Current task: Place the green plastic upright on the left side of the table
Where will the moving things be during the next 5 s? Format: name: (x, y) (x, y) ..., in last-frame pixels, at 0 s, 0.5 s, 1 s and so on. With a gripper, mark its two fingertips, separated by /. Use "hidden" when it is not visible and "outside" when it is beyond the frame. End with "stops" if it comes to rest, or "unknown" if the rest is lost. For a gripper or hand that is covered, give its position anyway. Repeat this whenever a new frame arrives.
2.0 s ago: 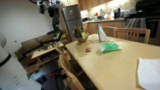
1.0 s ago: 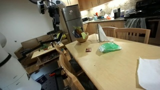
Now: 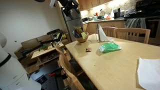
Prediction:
gripper: (79, 14)/(73, 19) (80, 15)/(74, 20) (86, 22)/(78, 25) (87, 28)/(79, 30) (87, 33)/(78, 33) (87, 34)/(79, 34) (90, 38)/(82, 37) (91, 41)/(83, 39) (94, 41)/(86, 40) (96, 44)/(88, 44) (96, 46)/(89, 46)

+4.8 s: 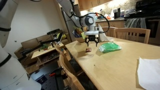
gripper: (96, 46)/(89, 46) (97, 47)/(89, 47) (98, 46)/(91, 48) (98, 45)/(91, 48) (96, 47)/(89, 49) (95, 48)/(89, 50) (96, 49)/(89, 51) (97, 49)/(91, 51) (98, 48)/(92, 51) (98, 50)/(92, 52) (99, 50)/(93, 52)

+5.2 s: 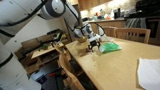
green plastic bag: (110, 48) (109, 48) (106, 48) (103, 46) (100, 43) (99, 42) (98, 41) (94, 36) (93, 33) (92, 33) (91, 32)
gripper: (99, 49)/(93, 52) (98, 51)/(95, 52) (96, 50)/(96, 50) (93, 43)/(93, 43) (93, 35)/(93, 35) (93, 35)/(93, 35) (93, 34)/(92, 34) (91, 26)/(91, 26) (90, 23)/(90, 23) (89, 24)/(89, 24) (87, 24)/(87, 24)

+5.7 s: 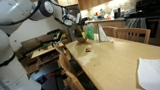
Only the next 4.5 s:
green plastic bag: (90, 31) (89, 33) (92, 36) stops
gripper: (87, 25)/(87, 25) (86, 26)/(86, 26) (87, 26)/(86, 28) (86, 25)/(85, 29) (84, 26)/(82, 31) (86, 26)/(83, 31) (88, 30)/(84, 36) (88, 34)/(84, 40) (88, 32)/(85, 38) (94, 32)/(90, 37)

